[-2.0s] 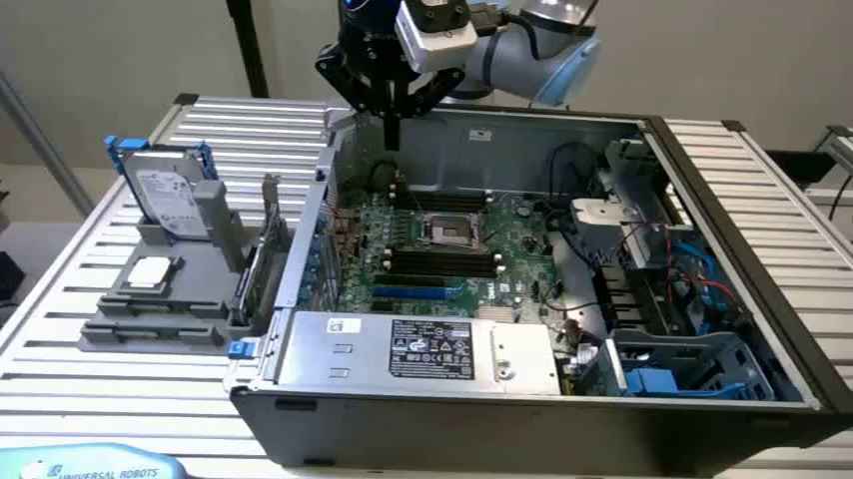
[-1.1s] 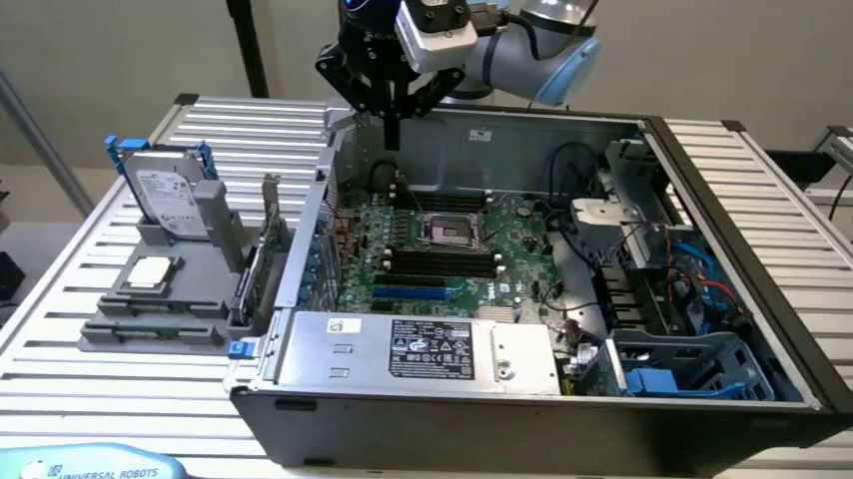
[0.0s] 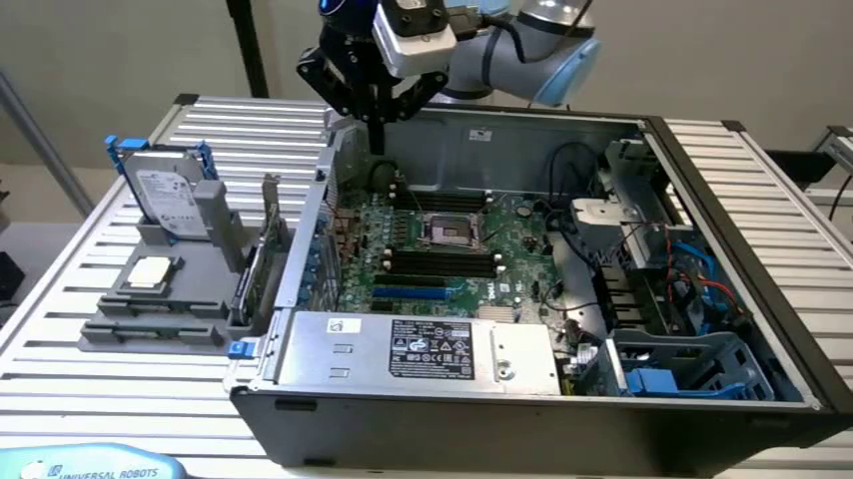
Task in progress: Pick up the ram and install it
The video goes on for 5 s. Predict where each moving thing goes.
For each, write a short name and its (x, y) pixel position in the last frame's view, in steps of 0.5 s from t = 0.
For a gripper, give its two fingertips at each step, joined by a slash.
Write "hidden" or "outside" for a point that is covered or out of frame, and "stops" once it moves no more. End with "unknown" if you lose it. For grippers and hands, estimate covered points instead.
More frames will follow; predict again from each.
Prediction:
black robot gripper: (373, 153)/(381, 153) (349, 159)/(357, 159) (324, 165)/(332, 164) (297, 170)/(307, 169) (271, 174)/(281, 173) (244, 179)/(254, 178) (218, 183)/(229, 180) (193, 187)/(204, 184) (168, 191)/(179, 187) (142, 194)/(154, 190) (117, 197)/(128, 193)

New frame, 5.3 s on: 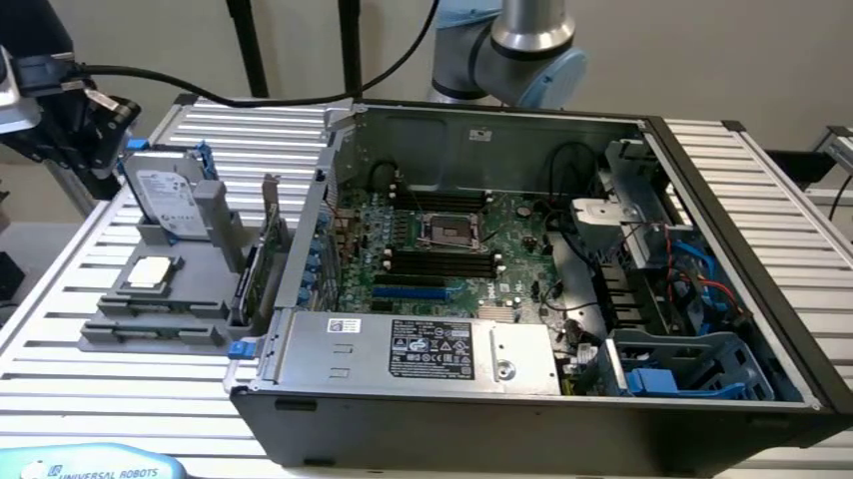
black robot gripper: (101, 198)/(113, 194) (88, 200)/(100, 196) (83, 201)/(95, 197) (83, 201)/(95, 197) (83, 201)/(95, 197) (82, 202)/(94, 198) (80, 203)/(92, 199) (77, 205)/(89, 201) (75, 207)/(87, 203) (73, 208)/(84, 206) (71, 210)/(82, 208)

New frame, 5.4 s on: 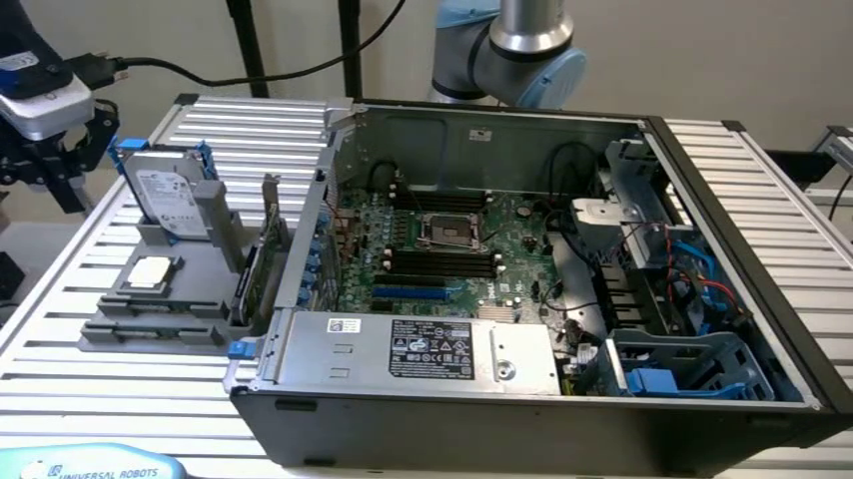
black robot gripper: (69, 212)/(80, 210) (70, 214)/(80, 213) (71, 217)/(81, 215) (71, 220)/(81, 218) (72, 223)/(81, 220) (74, 225)/(83, 222) (77, 228)/(85, 224) (79, 230)/(88, 226) (82, 232)/(90, 228) (86, 232)/(93, 227) (90, 232)/(98, 226)

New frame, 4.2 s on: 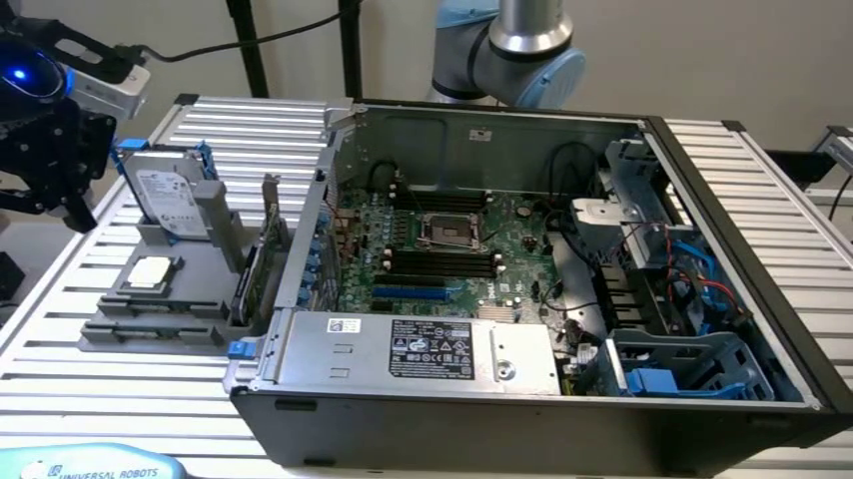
black robot gripper: (83, 232)/(91, 228) (87, 232)/(95, 227) (92, 232)/(100, 227) (96, 233)/(104, 228) (99, 236)/(107, 230) (102, 240)/(110, 234) (105, 245)/(113, 239) (111, 251)/(118, 245) (113, 262)/(124, 248) (114, 273)/(130, 250) (119, 280)/(134, 258)

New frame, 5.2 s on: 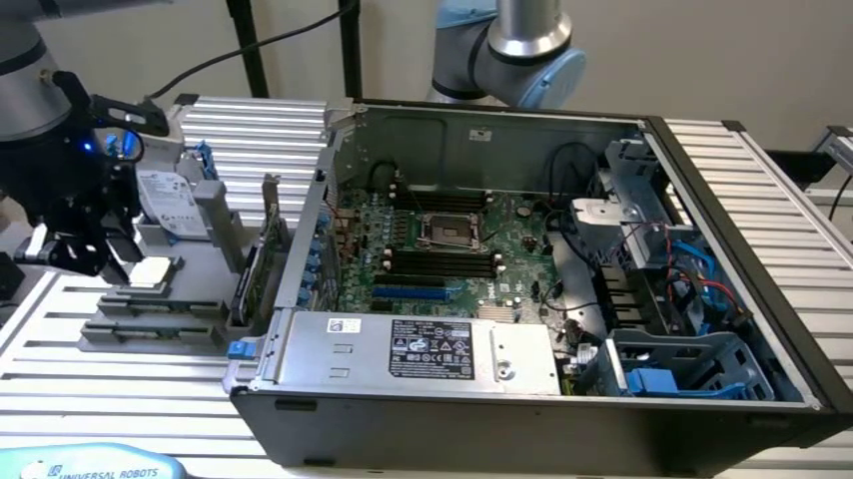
black robot gripper: (121, 283)/(136, 261) (126, 292)/(140, 269) (131, 300)/(145, 277) (136, 308)/(149, 286) (141, 317)/(154, 294) (145, 323)/(157, 301) (148, 328)/(160, 306) (151, 331)/(163, 309) (154, 334)/(165, 313) stops

